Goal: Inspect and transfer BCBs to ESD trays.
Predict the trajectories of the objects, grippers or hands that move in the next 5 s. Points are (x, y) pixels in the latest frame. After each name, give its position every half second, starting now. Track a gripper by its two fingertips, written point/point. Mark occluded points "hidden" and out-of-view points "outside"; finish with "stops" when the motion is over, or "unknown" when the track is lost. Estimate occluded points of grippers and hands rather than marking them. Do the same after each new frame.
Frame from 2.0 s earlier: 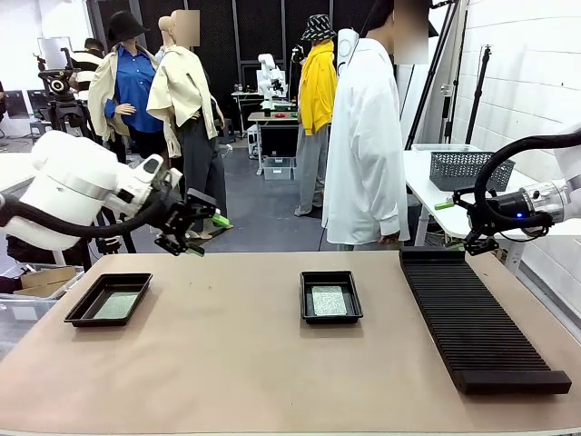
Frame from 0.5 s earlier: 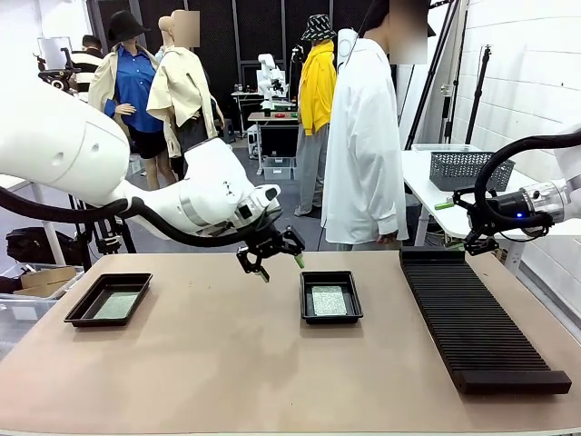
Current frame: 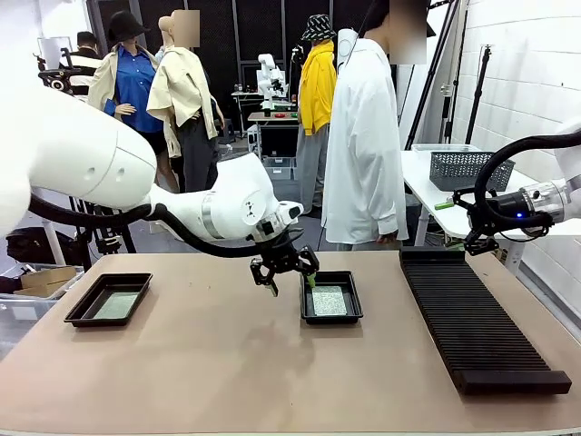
black tray with circuit board: (330, 296) (330, 296) (330, 296) (330, 296) (330, 296) (330, 296) (330, 296) (328, 298) (316, 295) (286, 294) (253, 295)
robot's left gripper: (312, 283)/(278, 292) (318, 290)/(283, 295) (321, 291)/(286, 296) (321, 290)/(286, 295) (320, 291)/(287, 296) (315, 298)/(292, 301) (309, 301)/(303, 302) (306, 301)/(305, 301) (298, 298)/(297, 298) (265, 296)/(264, 296) (231, 302)/(230, 302)

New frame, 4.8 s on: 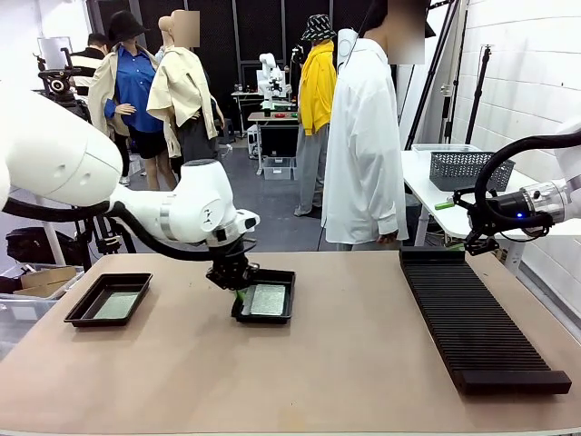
black tray with circuit board: (264, 295) (235, 295) (208, 293) (192, 293) (187, 294) stops
robot's left gripper: (244, 298)/(243, 298) (213, 302)/(212, 302) (184, 299)/(183, 299) (166, 300)/(166, 300) (164, 301)/(162, 301) (170, 291)/(153, 292) (172, 275)/(139, 278) (173, 275)/(137, 279) (173, 274)/(137, 279) (173, 274)/(137, 279) (167, 265)/(132, 275)

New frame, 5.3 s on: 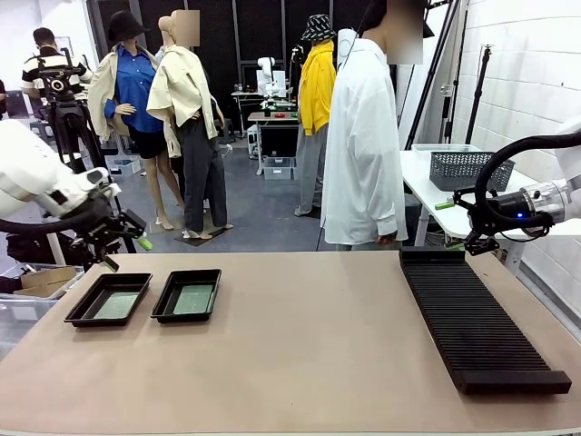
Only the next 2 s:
robot's left gripper: (150, 252)/(119, 270) (121, 234)/(100, 264) (99, 233)/(87, 265) (91, 239)/(83, 272) (91, 240)/(83, 273)

